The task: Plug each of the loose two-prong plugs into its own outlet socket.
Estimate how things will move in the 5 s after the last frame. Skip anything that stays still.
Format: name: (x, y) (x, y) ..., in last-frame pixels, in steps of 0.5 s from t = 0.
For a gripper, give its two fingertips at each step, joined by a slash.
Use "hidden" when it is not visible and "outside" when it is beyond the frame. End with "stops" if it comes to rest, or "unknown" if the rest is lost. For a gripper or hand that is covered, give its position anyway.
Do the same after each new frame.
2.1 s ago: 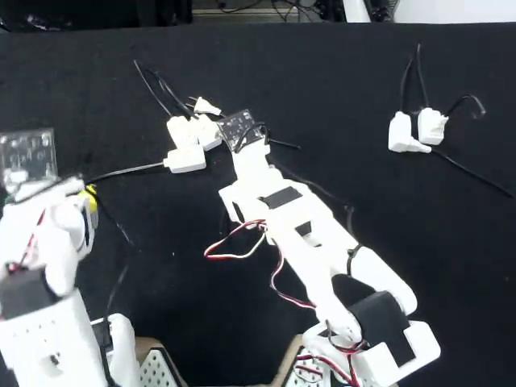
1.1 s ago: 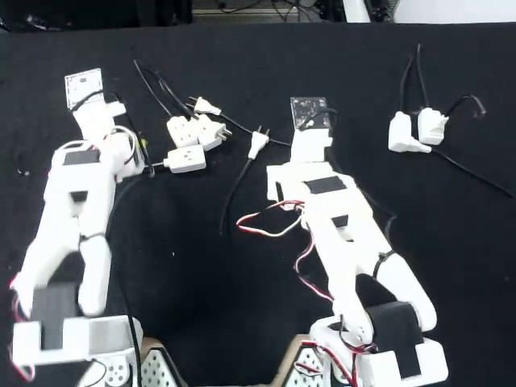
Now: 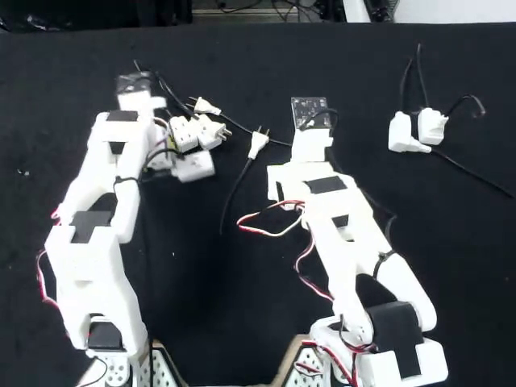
white outlet socket with black cord: (193, 167) (199, 181) (199, 181) (205, 176) (210, 171) (210, 171) (210, 176) (193, 204) (193, 224) (193, 243) (193, 256)
left gripper: (167, 167)/(151, 163) (177, 191)/(144, 188) (193, 185)/(168, 176) (204, 179)/(179, 169) (214, 175)/(189, 163) (221, 179)/(197, 164) (219, 181)/(199, 170) (203, 212)/(185, 200) (195, 234)/(180, 222) (186, 256)/(174, 245) (178, 271)/(168, 260)
right gripper: (290, 179)/(305, 179) (290, 179)/(305, 179) (290, 179)/(305, 179) (302, 177)/(317, 178) (313, 176)/(327, 177) stops

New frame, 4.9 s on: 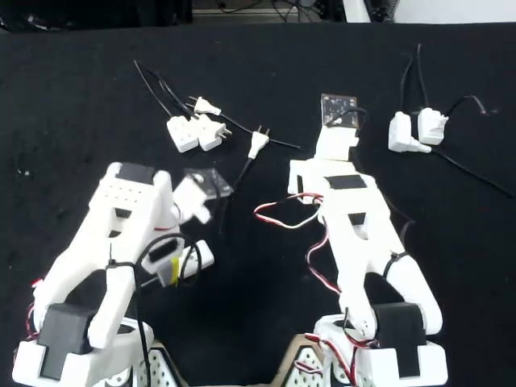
white outlet socket with black cord: (193, 259) (189, 246) (187, 237) (187, 233) (188, 229) (184, 216) (184, 215) (185, 219) (185, 226) stops
left gripper: (180, 274)/(169, 263) (170, 256)/(161, 247) (167, 245)/(159, 236) (175, 241)/(165, 230) (182, 238)/(171, 225) (177, 223)/(164, 211) (177, 206)/(162, 201) (189, 201)/(173, 199) (204, 203)/(188, 200) (163, 196)/(148, 195) (160, 219)/(145, 219)

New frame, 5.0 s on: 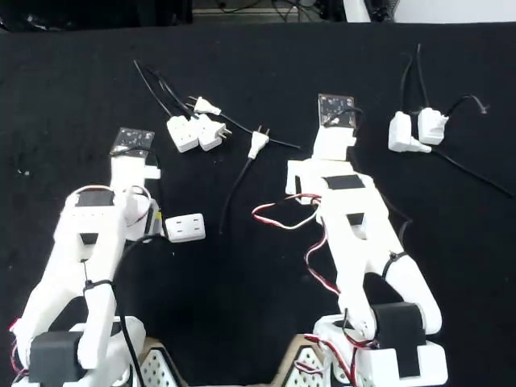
white outlet socket with black cord: (183, 228) (187, 231) (196, 238) (197, 239) (197, 239) (197, 239) (197, 239) hidden hidden hidden (197, 239)
white two-prong plug with black cord: (258, 143) (258, 143) (258, 143) (258, 143) (258, 143) (258, 143) (258, 143) hidden hidden (277, 221) (277, 221)
left gripper: (160, 219)/(145, 219) (167, 226)/(152, 223) (165, 225)/(150, 223) (167, 211)/(151, 211) (202, 170)/(186, 168) (230, 180)/(214, 176) (245, 199)/(231, 194) (258, 226)/(248, 219) (245, 260)/(231, 246) (217, 260)/(197, 247) (165, 211)/(137, 209)
right gripper: (310, 176)/(325, 177) (310, 176)/(325, 177) (306, 170)/(321, 172) (291, 167)/(306, 171) (349, 162)/(363, 170) (360, 161)/(374, 169) (360, 161)/(374, 169) (360, 161)/(374, 169) (360, 161)/(374, 169) (341, 170)/(356, 178) (291, 192)/(310, 198)

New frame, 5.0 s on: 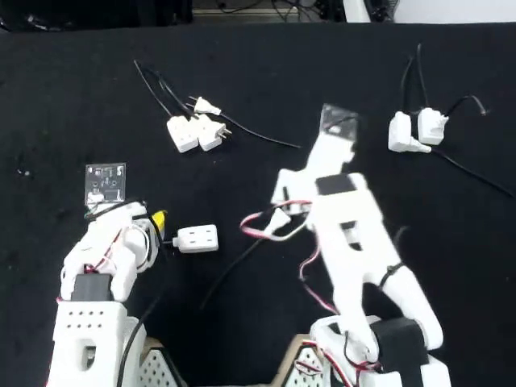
white two-prong plug with black cord: (277, 221) (277, 221) (277, 221) (277, 221) (284, 198) (297, 156) hidden hidden (281, 230) hidden hidden
left gripper: (165, 211)/(137, 209) (164, 210)/(135, 210) (163, 210)/(133, 211) (163, 211)/(133, 212) (163, 212)/(133, 212) (163, 212)/(133, 212) (163, 212)/(133, 212) (163, 212)/(133, 212) (163, 212)/(133, 212) (159, 214)/(130, 213) (139, 211)/(110, 211)
right gripper: (291, 192)/(310, 198) (275, 205)/(295, 213) (266, 215)/(286, 224) (271, 216)/(285, 225) (280, 197)/(292, 201) (292, 162)/(305, 156) (284, 232)/(290, 221) (285, 248)/(293, 236) (284, 241)/(291, 229) (241, 242)/(247, 230) (210, 251)/(217, 239)

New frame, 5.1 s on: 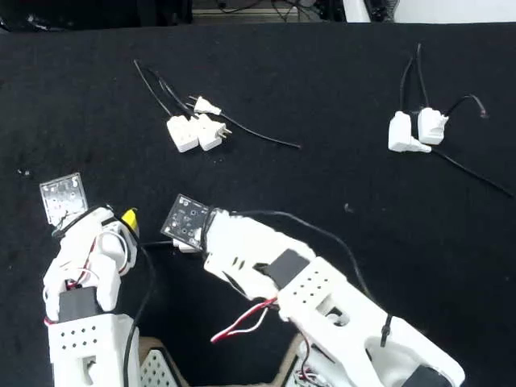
white two-prong plug with black cord: hidden hidden hidden hidden hidden hidden (202, 226) (210, 211) hidden hidden hidden
left gripper: (134, 210)/(105, 210) (161, 209)/(132, 209) (172, 219)/(141, 210) (183, 229)/(150, 212) (187, 230)/(153, 215) (187, 222)/(153, 214) (188, 218)/(153, 214) (181, 219)/(145, 216) (179, 219)/(143, 216) (182, 221)/(146, 218) (185, 223)/(149, 219)
right gripper: (206, 253)/(213, 241) (202, 248)/(210, 236) (202, 248)/(210, 236) (202, 248)/(210, 236) (202, 247)/(210, 235) (202, 242)/(210, 230) (202, 235)/(211, 224) (230, 226)/(238, 215) (255, 236)/(263, 225) (253, 239)/(261, 229) (252, 243)/(260, 232)

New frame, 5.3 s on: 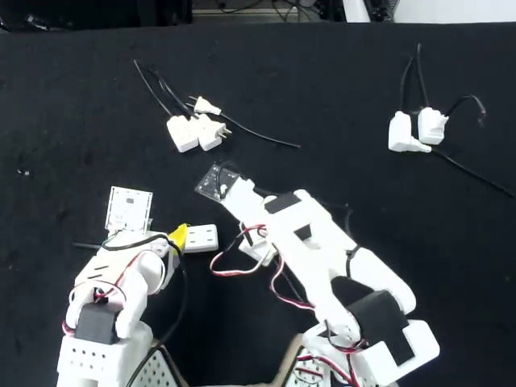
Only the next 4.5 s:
left gripper: (186, 224)/(151, 219) (182, 225)/(147, 217) (179, 225)/(143, 215) (175, 225)/(139, 212) (171, 218)/(136, 211) (172, 212)/(136, 211) (172, 213)/(136, 211) (171, 214)/(135, 212) stops
right gripper: (251, 245)/(259, 235) (230, 247)/(237, 236) (209, 249)/(216, 237) (192, 249)/(198, 237) (191, 243)/(198, 231) (189, 239)/(197, 227) (186, 240)/(194, 228) (181, 244)/(189, 231) stops

